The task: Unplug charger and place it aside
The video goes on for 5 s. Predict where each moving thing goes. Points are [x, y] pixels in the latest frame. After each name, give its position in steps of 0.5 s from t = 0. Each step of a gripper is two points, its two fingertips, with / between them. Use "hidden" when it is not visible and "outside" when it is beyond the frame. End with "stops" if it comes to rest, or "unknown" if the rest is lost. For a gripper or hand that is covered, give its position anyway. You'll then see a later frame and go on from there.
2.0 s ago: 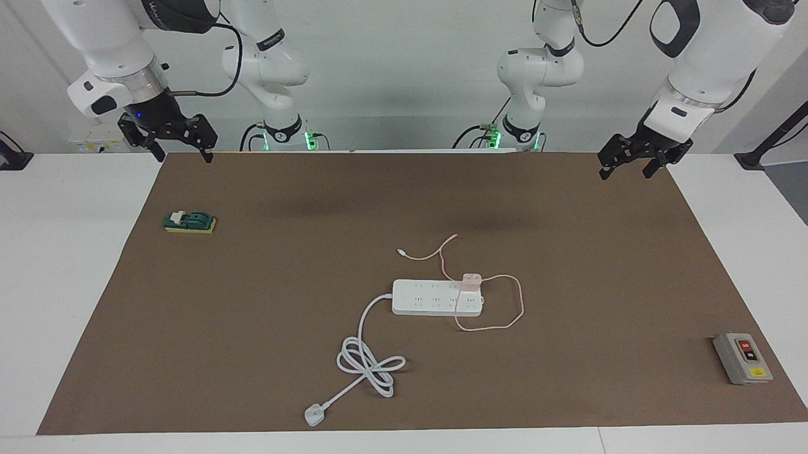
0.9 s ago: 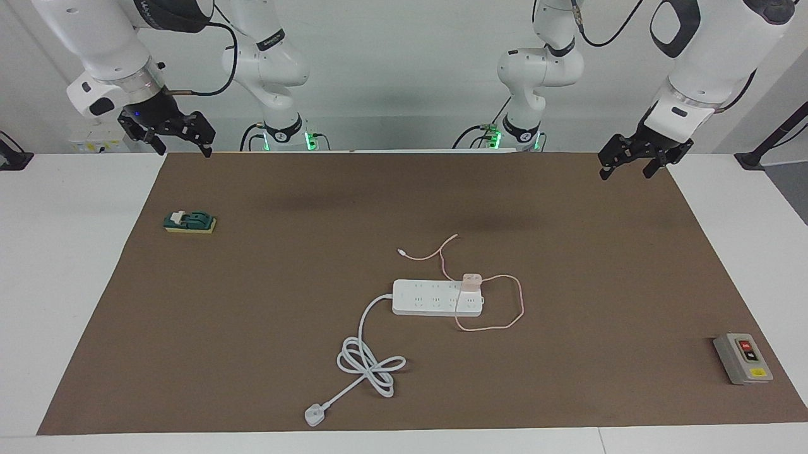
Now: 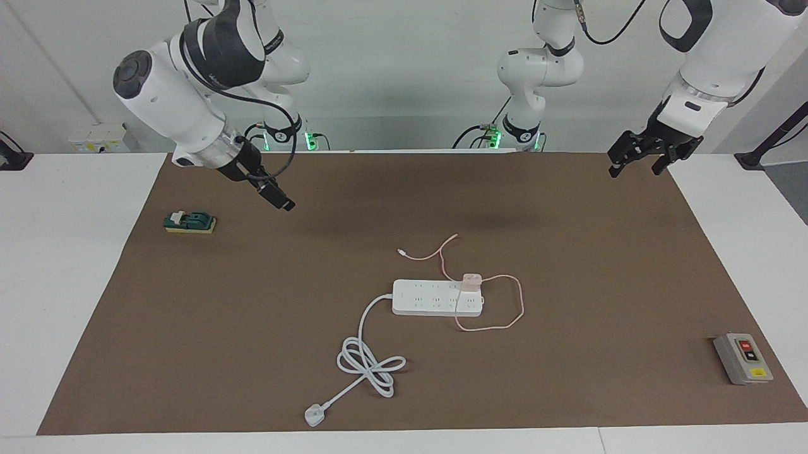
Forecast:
robot's left gripper: [615, 174]/[655, 171] [615, 174]/[655, 171] [598, 181]/[637, 177] [567, 197]/[585, 175] [539, 228]/[540, 197] [524, 266]/[517, 233] [495, 280]/[489, 247] [477, 295]/[473, 263] [468, 295]/[466, 264] [470, 294]/[468, 264] [469, 290]/[468, 279]
robot's right gripper: [273, 184]/[291, 206] [332, 217]/[339, 247] [376, 247]/[372, 281] [398, 260]/[394, 294] [399, 261]/[397, 295] [401, 273]/[400, 306] [407, 273]/[409, 305] [407, 274]/[409, 307] [408, 279]/[410, 312] stops

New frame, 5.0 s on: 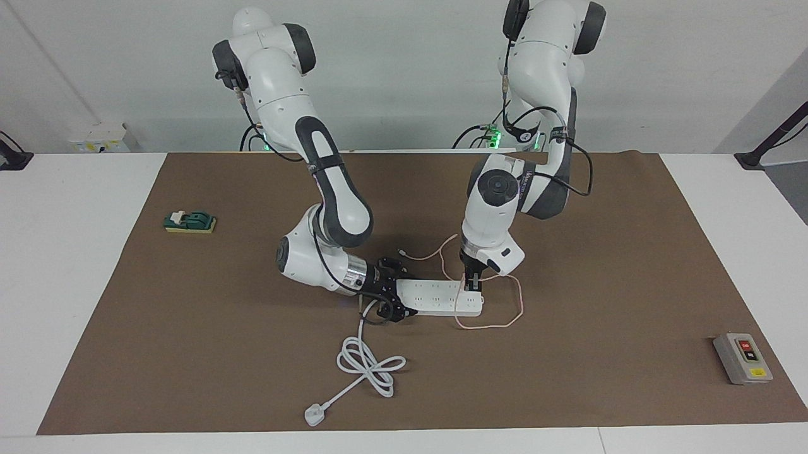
pink charger with cable: [472, 281] [472, 281] [472, 281] [473, 279] [482, 269] [512, 259] [566, 272] [606, 274] [584, 244] [572, 227] [575, 225]
robot's left gripper: [469, 290]/[468, 279] [469, 290]/[468, 279] [469, 290]/[468, 279] [469, 289]/[469, 278] [477, 270]/[477, 259] [505, 265]/[509, 255] [563, 277]/[573, 271] [599, 275]/[611, 273] [572, 245]/[584, 246] [564, 224]/[574, 226] [567, 223]/[577, 225]
robot's right gripper: [412, 280]/[415, 312] [411, 283]/[412, 313] [411, 284]/[412, 313] [411, 284]/[412, 313] [411, 284]/[412, 313] [411, 283]/[413, 313] [412, 282]/[414, 314] [412, 275]/[412, 308] [386, 258]/[387, 291] [334, 233]/[342, 263] [277, 225]/[301, 243]

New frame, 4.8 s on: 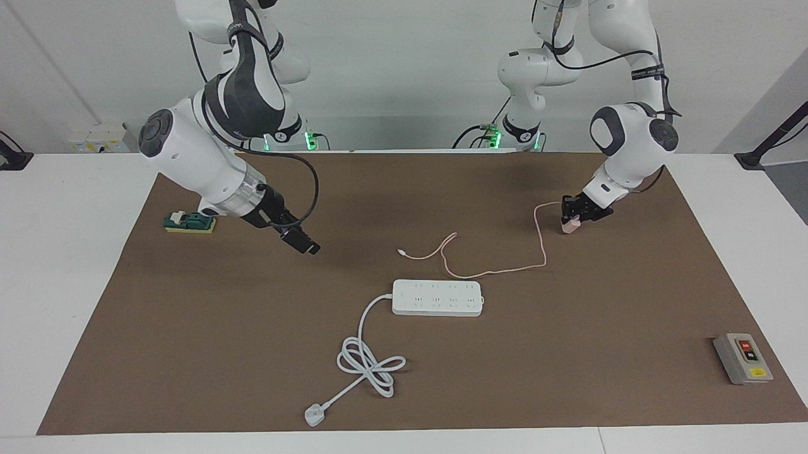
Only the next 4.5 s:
robot's left gripper: [565, 223]/[574, 224] [577, 221]/[596, 223] [597, 220]/[626, 222] [631, 214]/[664, 216] [651, 196]/[686, 193] [644, 182]/[685, 181] [626, 183]/[667, 184] [611, 183]/[653, 186] stops
robot's right gripper: [300, 226]/[317, 249] [236, 224]/[270, 232] [184, 212]/[229, 211] [161, 175]/[209, 172] [164, 165]/[211, 162] stops

